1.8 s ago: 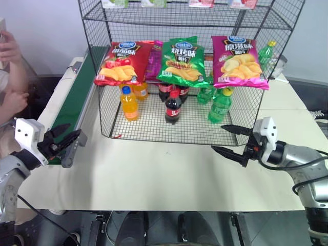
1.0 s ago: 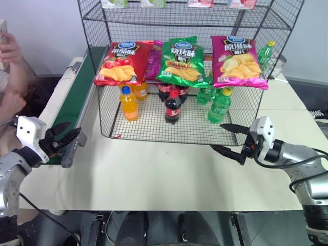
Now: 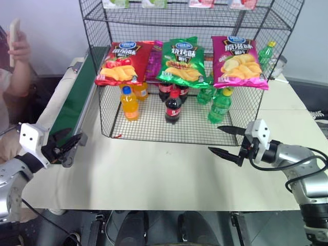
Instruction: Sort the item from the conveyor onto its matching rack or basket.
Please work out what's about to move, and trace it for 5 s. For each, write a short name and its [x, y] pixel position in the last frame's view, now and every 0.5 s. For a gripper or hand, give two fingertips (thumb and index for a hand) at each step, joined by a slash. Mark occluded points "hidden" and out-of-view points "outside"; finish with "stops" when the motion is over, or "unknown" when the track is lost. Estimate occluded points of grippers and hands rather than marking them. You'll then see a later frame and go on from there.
green chip bag: [182, 64] [182, 64] [123, 64] [65, 64] [34, 59] [79, 60] [96, 61] [92, 67] [87, 77] [83, 88] [78, 99]
white phone: [13, 43] [31, 43] [28, 35] [24, 28] [22, 23] [21, 23] [21, 25] [20, 29] [19, 35] [17, 41] [17, 44]
left gripper: [72, 129]/[83, 134] [73, 129]/[84, 134] [74, 129]/[85, 134] [75, 129]/[86, 135] [76, 130]/[87, 135] [76, 131]/[87, 136] [73, 132]/[83, 137] [65, 131]/[75, 135] [58, 130]/[64, 135] [51, 129]/[54, 134] [41, 129]/[49, 140]
right gripper: [217, 128]/[208, 148] [217, 126]/[208, 147] [215, 126]/[206, 147] [213, 126]/[204, 147] [212, 126]/[203, 147] [210, 126]/[201, 147] [209, 127]/[201, 148] [205, 128]/[198, 149] [199, 128]/[193, 151] [192, 129]/[187, 153] [180, 133]/[177, 159]
hand on the left: [8, 36]/[19, 32] [23, 32]/[37, 31] outside outside outside [13, 19]/[25, 12] [13, 20]/[25, 12] [13, 23]/[24, 17] [12, 30]/[24, 24] [12, 37]/[23, 31] [11, 40]/[22, 34]
hand on the right: outside [162, 54]/[169, 41] [104, 50]/[111, 43] [46, 46]/[53, 45] [23, 43]/[32, 45] [79, 58]/[87, 52] [101, 70]/[106, 62] [86, 85]/[93, 74] [60, 104]/[67, 98] [35, 123]/[40, 122] [24, 130]/[29, 131]

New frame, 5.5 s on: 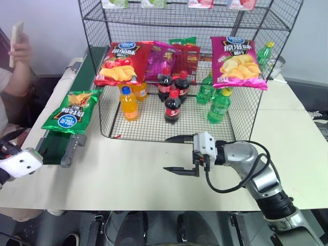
green chip bag: [73, 112] [69, 124] [70, 127] [68, 124] [65, 125] [83, 136] [116, 150] [127, 147] [137, 140] [140, 142] [141, 142]
white phone: [16, 44] [17, 44] [19, 43] [18, 43] [16, 44] [15, 45] [13, 46] [9, 47] [9, 46] [8, 46] [6, 47]
left gripper: [28, 128]/[47, 150] [45, 128]/[62, 150] [53, 124]/[68, 145] [60, 131]/[67, 135] [58, 132]/[62, 133] [72, 140]/[78, 142] [101, 152]/[110, 155] [113, 150]/[122, 152] [118, 142]/[127, 143] [119, 145]/[128, 146] [120, 146]/[129, 148]
right gripper: [165, 140]/[163, 168] [166, 136]/[163, 163] [167, 133]/[164, 161] [169, 131]/[165, 158] [170, 129]/[165, 155] [174, 132]/[172, 153] [176, 138]/[181, 154] [168, 139]/[173, 154] [172, 145]/[176, 159] [168, 146]/[171, 157] [165, 147]/[166, 153]
hand on the left: [11, 40]/[22, 34] [12, 40]/[23, 34] [14, 40]/[24, 33] [13, 39]/[24, 33] [11, 40]/[21, 33] [10, 41]/[20, 34] [8, 42]/[18, 35] [4, 43]/[14, 36] [4, 42]/[14, 35] [3, 42]/[13, 35] [1, 42]/[10, 35]

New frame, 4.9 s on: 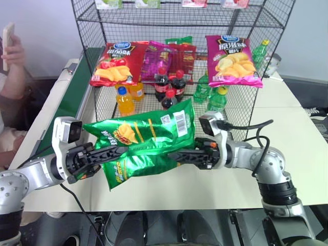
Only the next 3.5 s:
green chip bag: [142, 143] [145, 144] [150, 146] [165, 112] [175, 82] [184, 64] [181, 63] [178, 64]
left gripper: [120, 147]/[129, 149] [113, 137]/[118, 141] [103, 126]/[105, 133] [105, 123]/[113, 133] [103, 113]/[117, 125] [101, 106]/[118, 119] [102, 106]/[120, 120] [102, 108]/[121, 121]
right gripper: [166, 146]/[167, 155] [166, 145]/[166, 147] [167, 142]/[167, 138] [179, 112]/[180, 109] [187, 86]/[188, 82] [191, 70]/[193, 65] [184, 76]/[190, 64] [174, 85]/[186, 62]

